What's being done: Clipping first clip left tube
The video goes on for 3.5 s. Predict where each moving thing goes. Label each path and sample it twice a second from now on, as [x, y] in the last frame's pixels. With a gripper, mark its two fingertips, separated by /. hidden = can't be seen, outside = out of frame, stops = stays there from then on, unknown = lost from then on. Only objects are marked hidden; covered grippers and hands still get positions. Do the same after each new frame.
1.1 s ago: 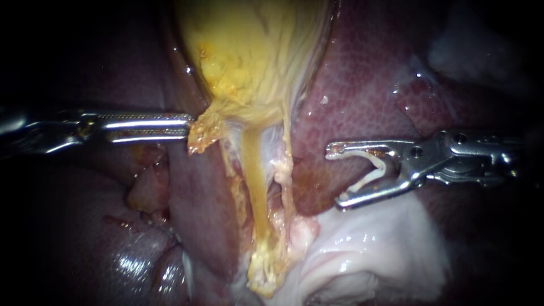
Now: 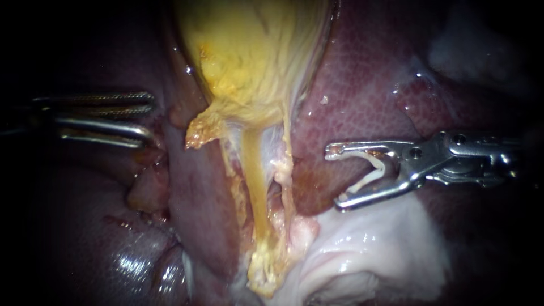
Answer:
yellow gallbladder: [253, 58] [253, 58] [253, 58] [244, 54] stops
white surgical clip: [361, 172] [354, 175] [353, 175] [350, 177] [309, 201] [278, 214] [265, 229] [258, 251]
yellow duct: [257, 187] [257, 187] [257, 187] [237, 182] [233, 182] stops
left gripper: [153, 102]/[156, 143] [196, 108]/[193, 163] [212, 119]/[216, 129] [178, 102]/[181, 111] [171, 104]/[174, 113] [173, 109]/[176, 119] [175, 109]/[178, 119] [178, 101]/[181, 110]
right gripper: [326, 151]/[337, 205] [320, 155]/[330, 209] [319, 156]/[328, 210] [316, 157]/[326, 212] [277, 181]/[284, 230] [251, 196]/[256, 244] [243, 212]/[243, 259] [229, 234]/[238, 280]

